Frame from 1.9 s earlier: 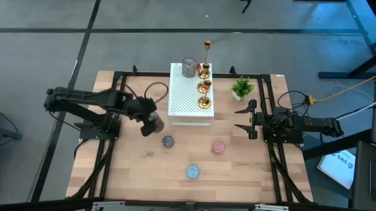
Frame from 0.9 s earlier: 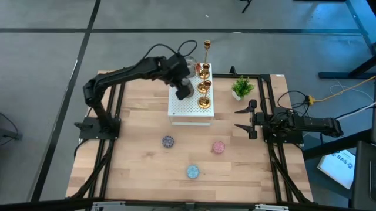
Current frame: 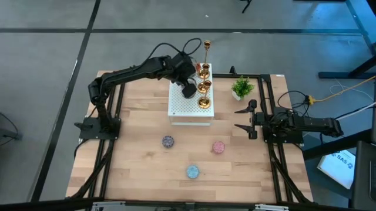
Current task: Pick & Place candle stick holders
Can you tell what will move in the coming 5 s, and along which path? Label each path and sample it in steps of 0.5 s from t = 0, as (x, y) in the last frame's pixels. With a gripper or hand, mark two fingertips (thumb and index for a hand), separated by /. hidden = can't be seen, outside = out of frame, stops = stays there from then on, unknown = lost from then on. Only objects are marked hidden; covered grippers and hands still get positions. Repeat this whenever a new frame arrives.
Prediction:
robot's left gripper: (190, 77)/(196, 89) (187, 68)/(193, 82) (170, 79)/(174, 89) (178, 91)/(178, 91) (184, 86)/(184, 86) (168, 98)/(168, 98) (159, 120)/(159, 120) (154, 132)/(154, 133) (152, 140)/(152, 140) (150, 142)/(150, 147) (150, 148)/(150, 158)

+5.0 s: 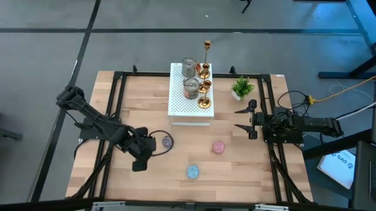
robot's left gripper: (150, 148)/(150, 158) (163, 147)/(164, 157) (172, 137)/(174, 149) (170, 132)/(174, 146) (167, 132)/(170, 147) (167, 137)/(169, 151) (171, 136)/(172, 150) (171, 136)/(172, 146) (171, 136)/(172, 146) (174, 138)/(175, 148) (174, 135)/(174, 147)

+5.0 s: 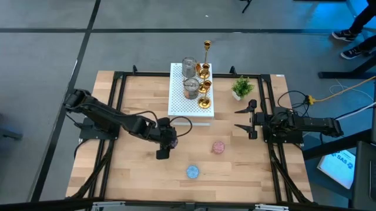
dark patterned candle tin: (172, 142) (169, 125) (167, 108) (165, 91) (166, 77) (172, 70) (177, 69) stops
operator's hand: outside outside outside outside outside (142, 207)/(137, 201) (151, 202)/(146, 195) (152, 201)/(147, 193) stops
robot's left gripper: (174, 135)/(174, 147) (172, 122)/(172, 134) (169, 102)/(171, 113) (166, 85)/(171, 95) (164, 72)/(170, 80) (171, 64)/(177, 72) (176, 64)/(181, 72) stops

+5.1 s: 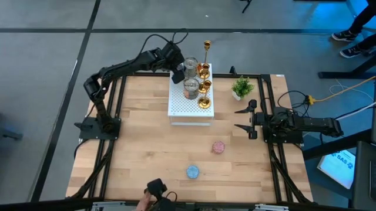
robot's left gripper: (177, 62)/(182, 72) (173, 55)/(179, 66) (172, 63)/(178, 74) (184, 85)/(185, 97) (190, 116)/(189, 127) (195, 143)/(193, 154) (194, 160)/(191, 171) (193, 160)/(192, 170) (193, 155)/(193, 166) (191, 156)/(188, 168) (189, 159)/(184, 176)

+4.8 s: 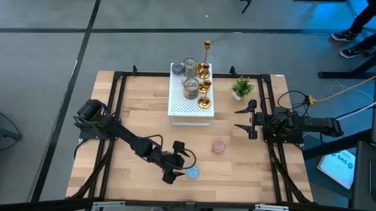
light blue candle tin: (193, 172) (193, 172) (193, 172) (193, 172) (194, 172) (195, 170) (191, 159) (188, 147) (184, 136) (167, 115) (166, 91)
robot's left gripper: (190, 158)/(185, 174) (189, 161)/(182, 177) (193, 162)/(187, 178) (196, 162)/(190, 177) (198, 165)/(193, 180) (199, 165)/(194, 177) (202, 152)/(199, 163) (196, 142)/(194, 152) (185, 130)/(186, 141) (167, 109)/(170, 120) (165, 86)/(170, 95)

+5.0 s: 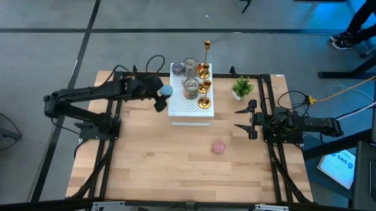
light blue candle tin: (166, 91) (175, 86) (176, 84) (176, 83) (176, 82) stops
robot's left gripper: (165, 86)/(170, 95) (174, 81)/(179, 90) (175, 80)/(179, 89) (176, 79)/(180, 89) (176, 74)/(182, 86) (173, 71)/(181, 83) (175, 72)/(182, 86) (172, 70)/(178, 85) (167, 78)/(174, 94) (183, 115)/(184, 132) (200, 137)/(198, 156)

